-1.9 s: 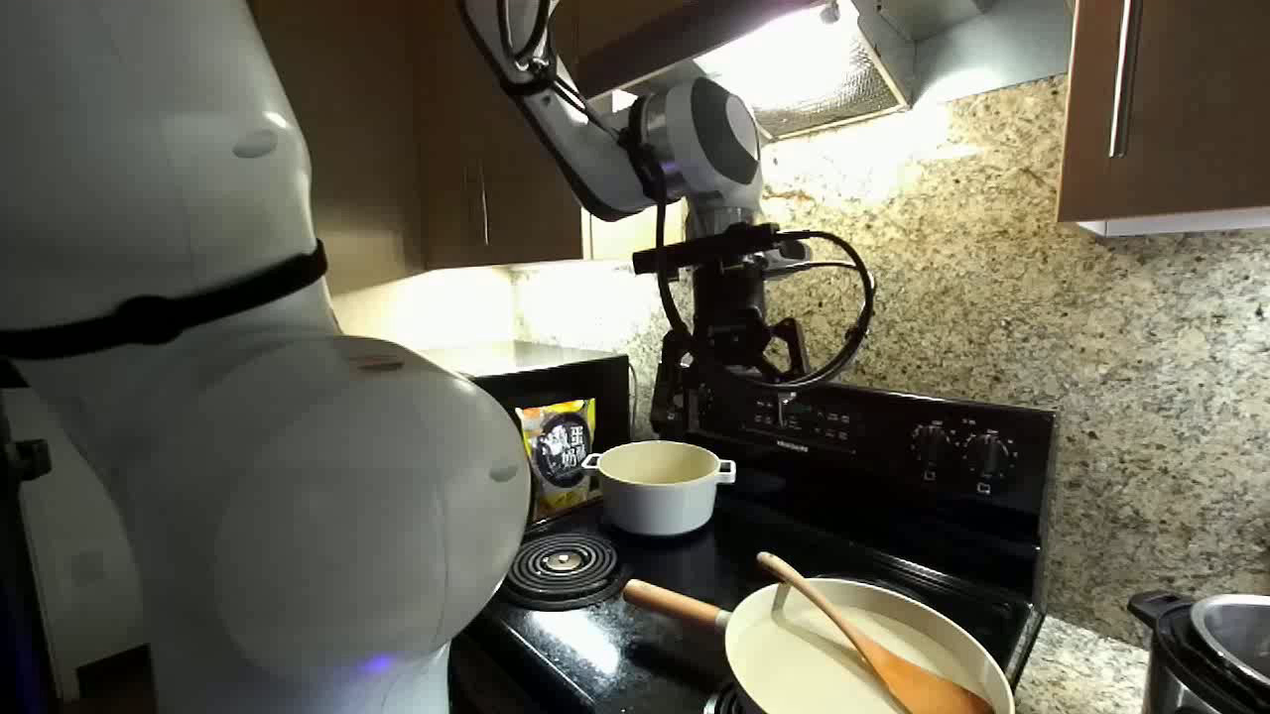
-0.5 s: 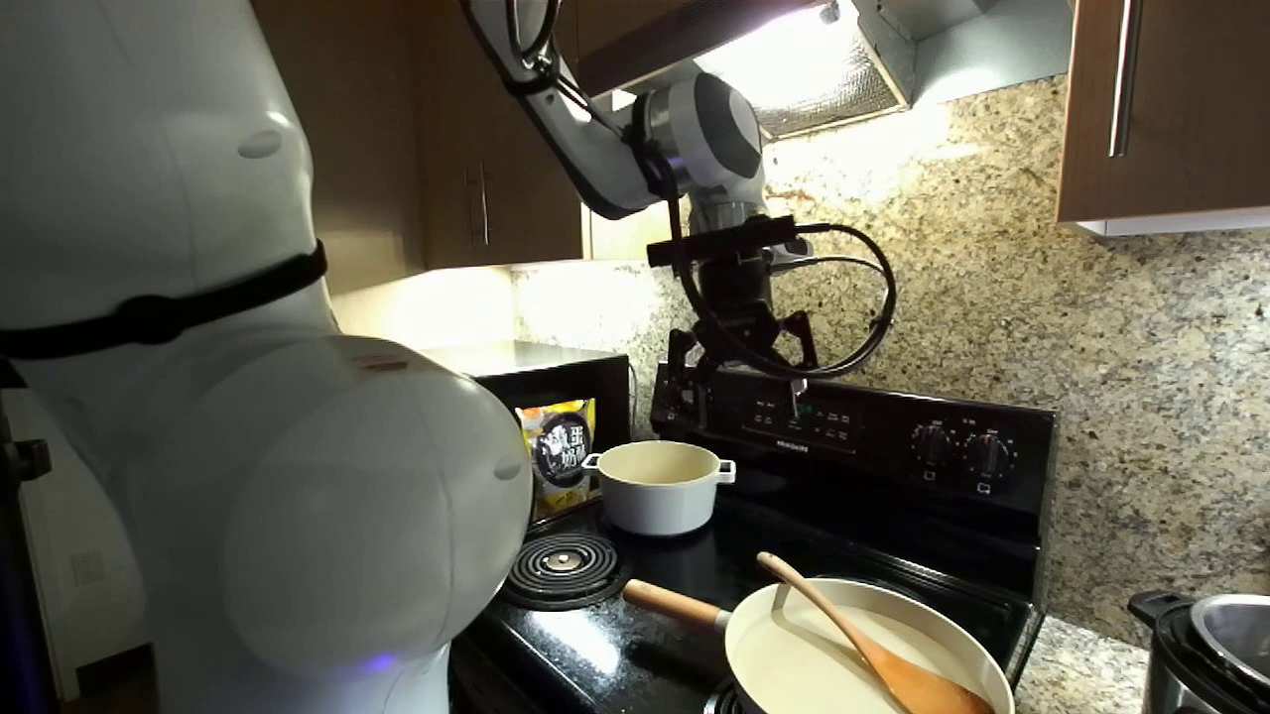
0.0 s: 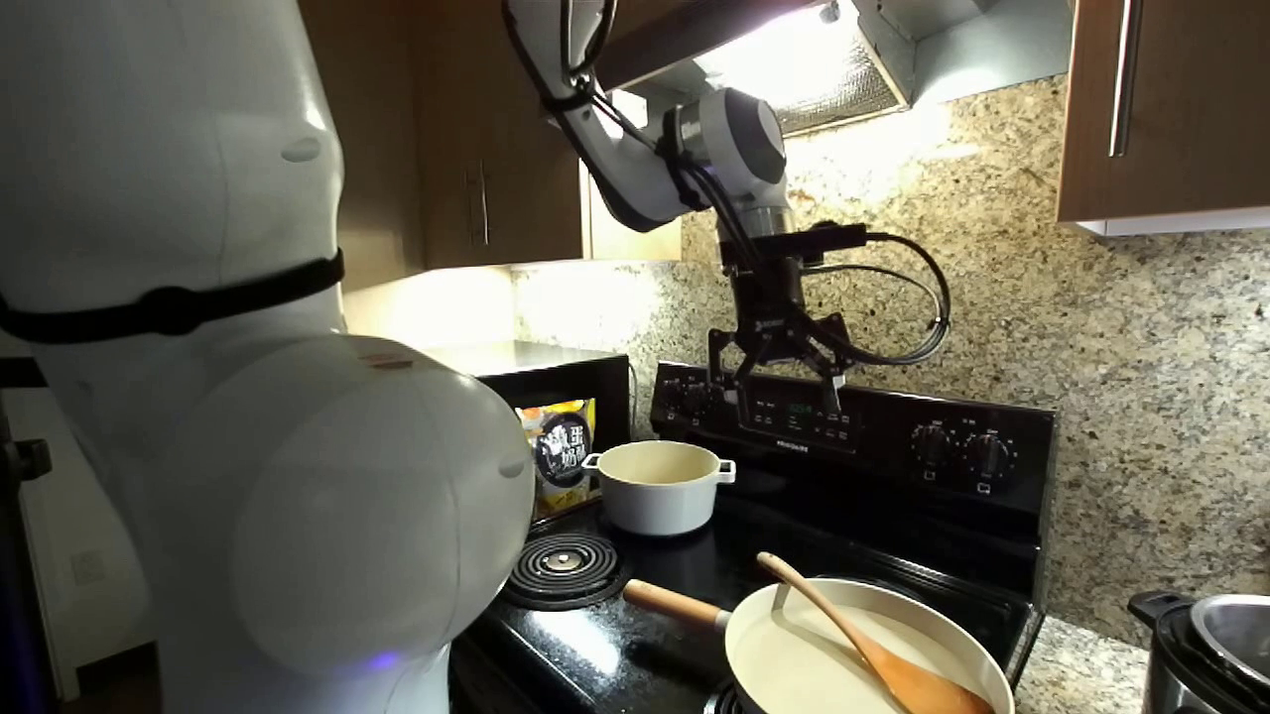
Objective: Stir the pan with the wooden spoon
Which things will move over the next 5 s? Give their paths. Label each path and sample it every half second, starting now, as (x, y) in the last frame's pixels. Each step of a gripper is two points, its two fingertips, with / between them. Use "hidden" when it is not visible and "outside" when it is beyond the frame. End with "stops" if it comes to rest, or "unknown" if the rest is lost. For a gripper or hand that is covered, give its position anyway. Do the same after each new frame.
gripper: (832, 414)/(750, 426) (828, 431)/(768, 451) (805, 430)/(751, 452) (802, 437)/(756, 461) (790, 476)/(755, 505) (775, 486)/(739, 513) (781, 538)/(740, 552) (788, 553)/(744, 565) (803, 569)/(756, 579) (803, 561)/(759, 575) (791, 572)/(769, 580)

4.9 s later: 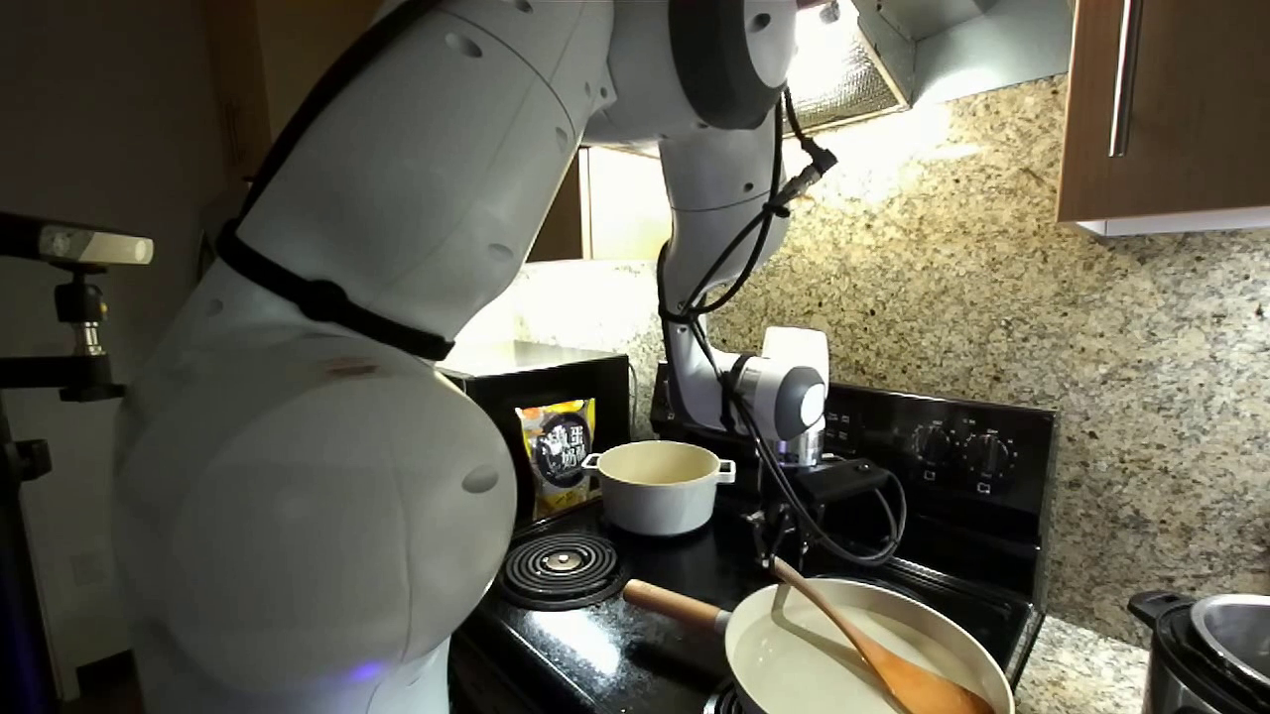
wooden spoon: (887, 656) (881, 654) (875, 641) (843, 608) (815, 594) (809, 612) (822, 622) (852, 625) (883, 628) (852, 587) (826, 551)
gripper: (795, 569)/(767, 579) (779, 573)/(766, 579) (765, 554)/(752, 562) (743, 521)/(733, 530) (705, 517)/(696, 526) (706, 523)/(695, 532) (703, 527)/(691, 536) (740, 533)/(725, 542) (776, 529)/(764, 538) (750, 497)/(743, 507) (721, 493)/(714, 504)

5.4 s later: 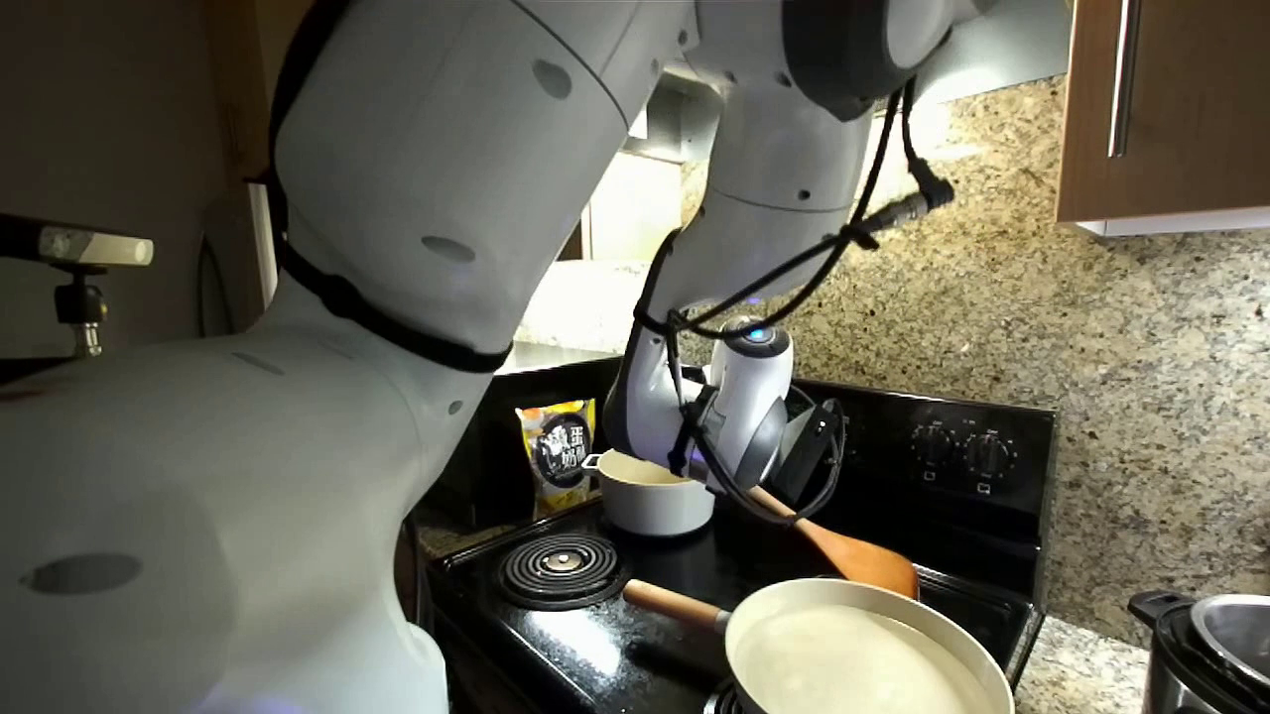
wooden spoon: (837, 549) (861, 490) (844, 531) (824, 597) (807, 603) (813, 616) (827, 637) (844, 634) (850, 594) (827, 591) (813, 617)
gripper: (735, 478)/(727, 490) (751, 416)/(744, 429) (721, 451)/(712, 463) (721, 505)/(710, 515) (701, 502)/(690, 511) (683, 505)/(671, 514) (716, 513)/(702, 522) (736, 525)/(724, 534) (736, 501)/(727, 511) (711, 509)/(702, 518) (704, 511)/(693, 520)

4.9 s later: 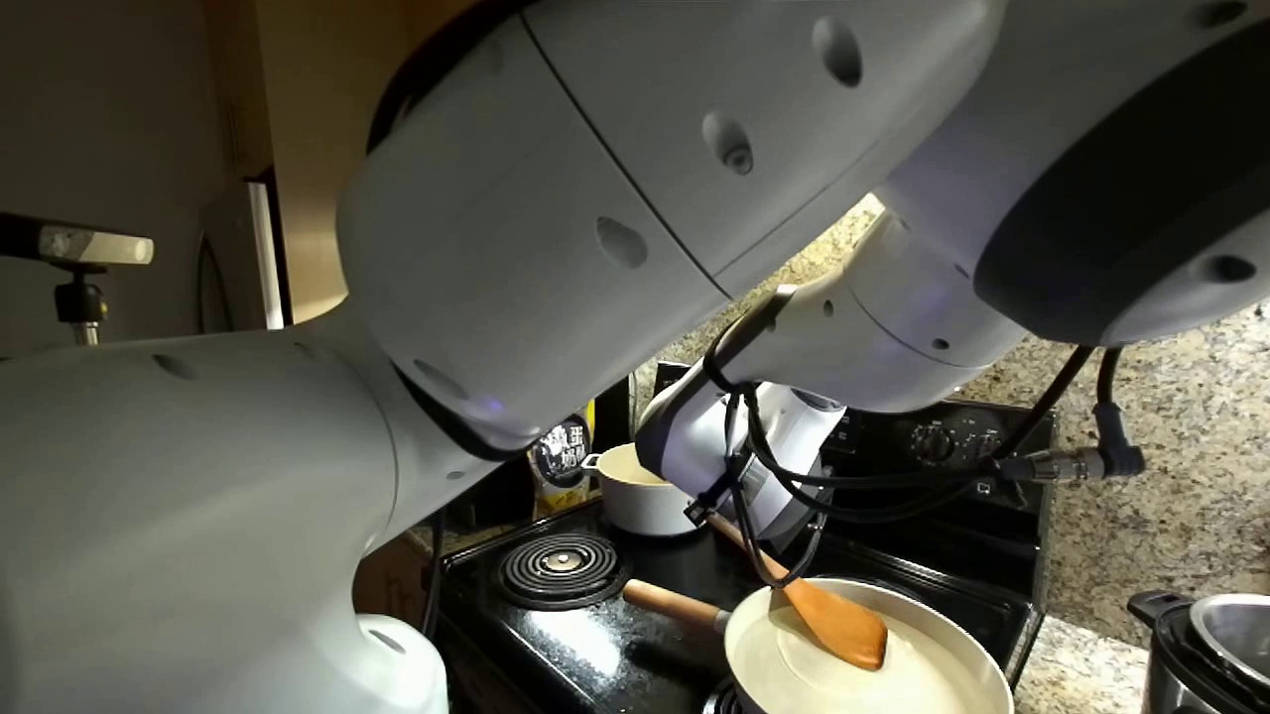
wooden spoon: (812, 605) (821, 647) (838, 664) (832, 670) (828, 668) (832, 656) (827, 630) (851, 628) (847, 633) (866, 657) (856, 662)
gripper: (705, 509)/(695, 518) (710, 524)/(697, 533) (730, 536)/(716, 545) (728, 555)/(714, 563) (733, 563)/(719, 569) (730, 548)/(715, 553) (711, 537)/(697, 543) (736, 541)/(724, 549) (733, 543)/(723, 552) (747, 562)/(736, 570) (746, 556)/(734, 563)

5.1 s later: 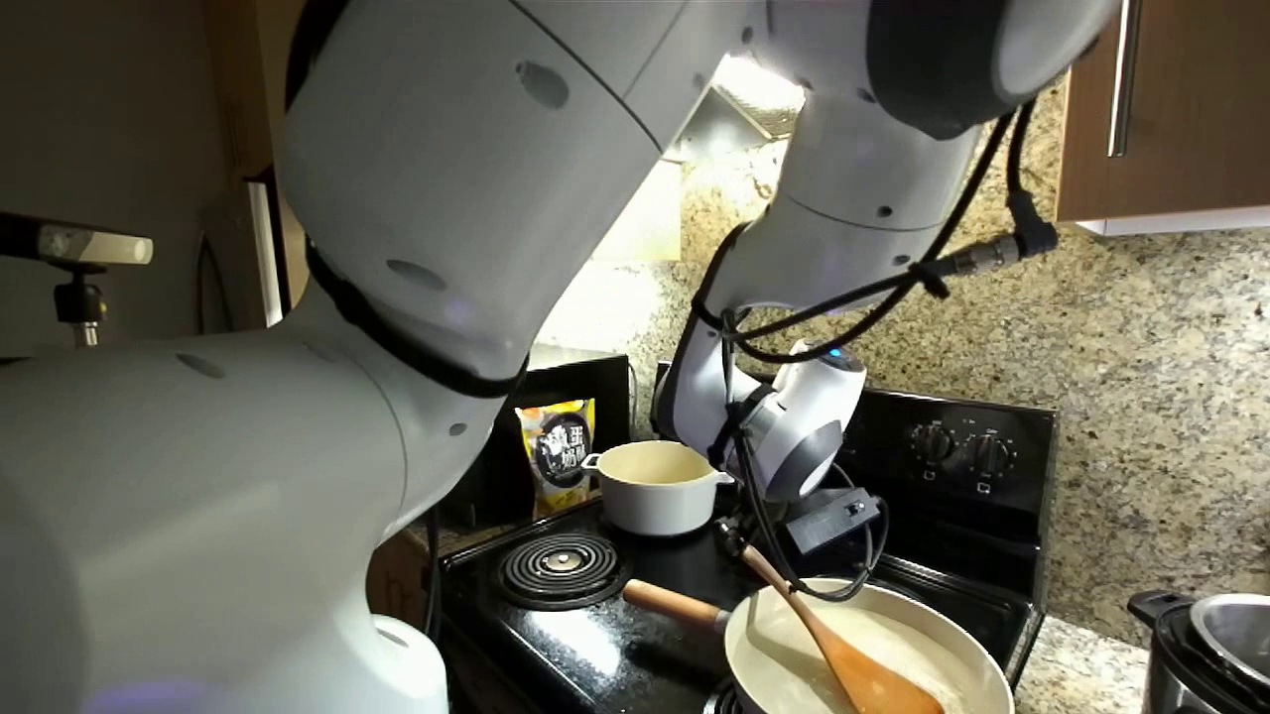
wooden spoon: (851, 662) (841, 663) (861, 649) (857, 629) (829, 610) (813, 609) (820, 640) (837, 652) (856, 645) (858, 614) (836, 606)
gripper: (746, 553)/(733, 559) (753, 555)/(738, 559) (762, 538)/(748, 545) (752, 523)/(740, 533) (718, 509)/(707, 520) (698, 505)/(687, 515) (721, 510)/(708, 519) (729, 524)/(714, 533) (735, 521)/(721, 531) (744, 501)/(733, 512) (721, 507)/(710, 517)

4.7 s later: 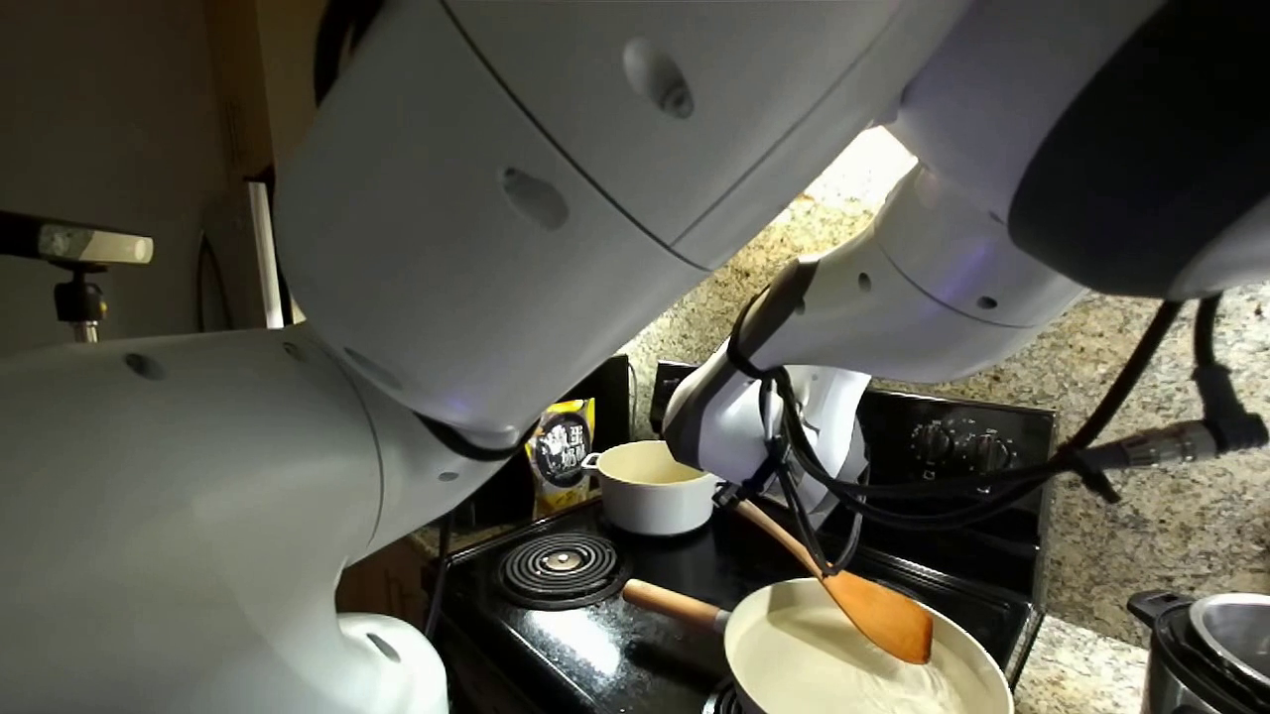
wooden spoon: (851, 593) (823, 617) (819, 660) (825, 683) (835, 684) (839, 675) (842, 665) hidden hidden hidden hidden
gripper: (735, 499)/(725, 510) (711, 519)/(700, 528) (707, 533)/(694, 542) (724, 543)/(710, 552) (731, 542)/(717, 552) (739, 540)/(726, 550) (738, 541)/(724, 551) (675, 529)/(663, 541) (691, 520)/(679, 530) (725, 491)/(714, 502) (734, 471)/(726, 481)

